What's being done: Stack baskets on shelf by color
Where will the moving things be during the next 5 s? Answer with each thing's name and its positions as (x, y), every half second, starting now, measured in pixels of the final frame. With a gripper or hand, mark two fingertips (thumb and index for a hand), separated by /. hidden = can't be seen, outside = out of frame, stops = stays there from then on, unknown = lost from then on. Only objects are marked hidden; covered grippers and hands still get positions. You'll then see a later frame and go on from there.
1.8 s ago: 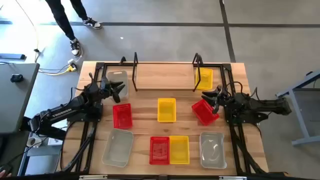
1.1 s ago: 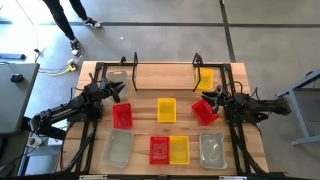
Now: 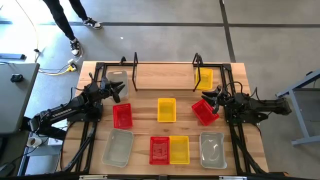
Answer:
robot's right gripper: (201, 96)/(202, 93) (201, 96)/(202, 93) (201, 96)/(202, 93) (202, 94)/(202, 92) (207, 89)/(206, 87) (208, 82)/(208, 80) (189, 91)/(190, 87) (177, 103)/(177, 98) (170, 116)/(169, 111) (169, 123)/(168, 118) (169, 124)/(169, 120)

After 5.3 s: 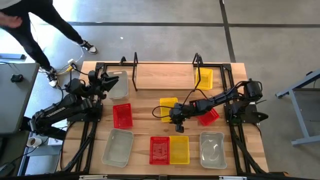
yellow plastic basket: (169, 109) (170, 105) (174, 92) (180, 77) (181, 76) stops
hand on the left: (19, 18)/(22, 21) (31, 22)/(33, 26) (52, 35)/(54, 40) (76, 53)/(77, 58) (75, 53)/(76, 58) (63, 49)/(65, 53) (51, 44)/(53, 48) (46, 43)/(47, 47) (39, 35)/(40, 41) (32, 28)/(33, 34) (30, 24)/(31, 31)
hand on the right: outside outside (59, 23)/(63, 25) (71, 43)/(75, 44) (72, 47)/(77, 47) (67, 43)/(72, 45) (58, 34)/(63, 36) (57, 31)/(62, 33) (55, 26)/(60, 28) (53, 21)/(58, 23) (53, 20)/(58, 22)
robot's left gripper: (119, 77)/(119, 79) (119, 78)/(119, 81) (122, 75)/(123, 79) (122, 76)/(123, 79) (117, 81)/(119, 85) (117, 84)/(118, 88) (118, 89)/(120, 93) (119, 90)/(120, 95) (117, 91)/(118, 96) (118, 94)/(119, 99) (118, 97)/(119, 101)
robot's right gripper: (170, 123)/(170, 122) (170, 120)/(170, 120) (173, 102)/(173, 102) (181, 87)/(181, 87) (182, 87)/(182, 87) (182, 87)/(182, 87) (182, 87)/(182, 87) (182, 87)/(182, 86) (182, 87)/(182, 84) (183, 82)/(184, 79) (186, 78)/(187, 74)

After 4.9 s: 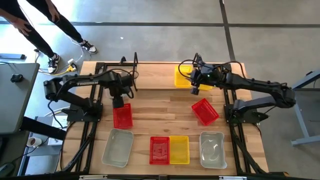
gray plastic basket: (117, 85) (117, 86) (117, 86) (113, 85) (109, 74) (110, 52) (124, 41) (134, 48) (142, 59) (148, 67) (148, 69)
hand on the left: (30, 24)/(30, 31) (43, 31)/(44, 38) (74, 51)/(75, 55) (81, 61)/(80, 66) (78, 55)/(77, 60) (70, 55)/(70, 60) (73, 56)/(71, 60) (72, 55)/(71, 60) (69, 53)/(70, 58) stops
hand on the right: (53, 20)/(58, 21) (59, 27)/(64, 28) (73, 42)/(77, 42) (75, 46)/(79, 46) (77, 46)/(82, 46) (78, 51)/(82, 52) (77, 54)/(81, 53) (75, 54)/(79, 54) (72, 54)/(76, 55) stops
robot's left gripper: (118, 96)/(119, 101) (117, 97)/(118, 101) (118, 100)/(118, 100) (116, 98)/(116, 98) (115, 87)/(115, 87) (114, 68)/(114, 68) (127, 58)/(127, 58) (141, 70)/(141, 70) (147, 79)/(147, 79) (147, 81)/(147, 81) (146, 83)/(146, 83)
robot's right gripper: (186, 78)/(187, 75) (186, 77)/(187, 74) (186, 77)/(188, 73) (186, 77)/(188, 73) (187, 76)/(188, 72) (188, 75)/(189, 72) (188, 73)/(190, 70) (190, 70)/(192, 68) stops

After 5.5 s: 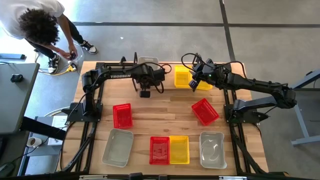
red plastic basket: (206, 111) (206, 111) (206, 111) (206, 111) (206, 111) (206, 111) (205, 111) (201, 109) (193, 102) (185, 95) (171, 79)
hand on the left: (70, 54)/(70, 59) (70, 54)/(70, 59) (69, 53)/(70, 58) (69, 53)/(69, 58) (69, 53)/(69, 58) (69, 53)/(70, 58) (70, 53)/(70, 57) (62, 47)/(62, 52) (40, 37)/(40, 41) (19, 26)/(18, 31) outside
hand on the right: (71, 53)/(75, 57) (71, 53)/(76, 57) (70, 53)/(75, 57) (70, 53)/(74, 57) (70, 53)/(74, 57) (70, 53)/(75, 57) (72, 53)/(77, 56) (69, 46)/(74, 47) (56, 29)/(61, 31) (44, 12)/(48, 14) outside
robot's left gripper: (146, 83)/(146, 84) (145, 82)/(145, 86) (147, 79)/(147, 84) (149, 83)/(149, 88) (147, 86)/(147, 91) (147, 87)/(147, 92) (147, 88)/(148, 93) (147, 90)/(148, 94) (147, 88)/(148, 93) (141, 79)/(142, 84) (136, 71)/(137, 76)
robot's right gripper: (189, 71)/(192, 68) (188, 73)/(190, 70) (187, 80)/(189, 77) (199, 104)/(199, 101) (210, 122)/(210, 119) (214, 123)/(213, 120) (213, 122)/(212, 119) (212, 124)/(212, 122) (205, 124)/(205, 124) (187, 114)/(187, 114) (170, 93)/(170, 93)

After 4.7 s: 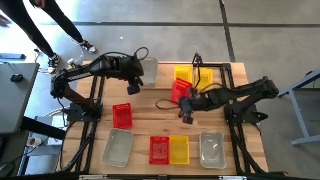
red plastic basket: (182, 93) (169, 77) (166, 74) stops
robot's left gripper: (139, 75)/(140, 80) (135, 69)/(136, 74) (135, 69)/(136, 74) (135, 69)/(136, 74) (135, 69)/(136, 74) (135, 69)/(136, 74) (131, 71)/(133, 76) (126, 88)/(127, 93) (119, 112)/(118, 118) (112, 138)/(110, 143) (111, 155)/(109, 161)
robot's right gripper: (180, 105)/(180, 105) (166, 88)/(166, 88) (167, 85)/(167, 85) (170, 84)/(170, 84) (168, 86)/(168, 86) (167, 86)/(167, 86) (168, 87)/(168, 83) (169, 89)/(169, 85) (175, 80)/(176, 77) (182, 76)/(184, 72) (185, 74)/(186, 71)

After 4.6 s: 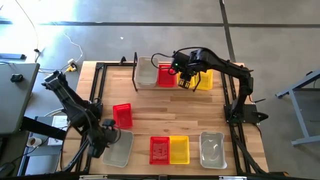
gray plastic basket: (118, 147) (118, 147) (119, 147) (122, 150) (126, 149) (135, 122) (145, 82) (146, 61) (146, 64) stops
robot's left gripper: (112, 142)/(109, 148) (111, 157)/(109, 163) (113, 160)/(111, 166) (114, 167)/(113, 168) (122, 173)/(122, 173) (131, 141)/(131, 141) (140, 99)/(140, 99) (141, 77)/(141, 77) stops
robot's right gripper: (184, 76)/(185, 72) (185, 74)/(186, 71) (185, 75)/(186, 71) (186, 75)/(187, 71) (188, 73)/(189, 69) (190, 72)/(192, 68) (191, 69)/(193, 65) stops

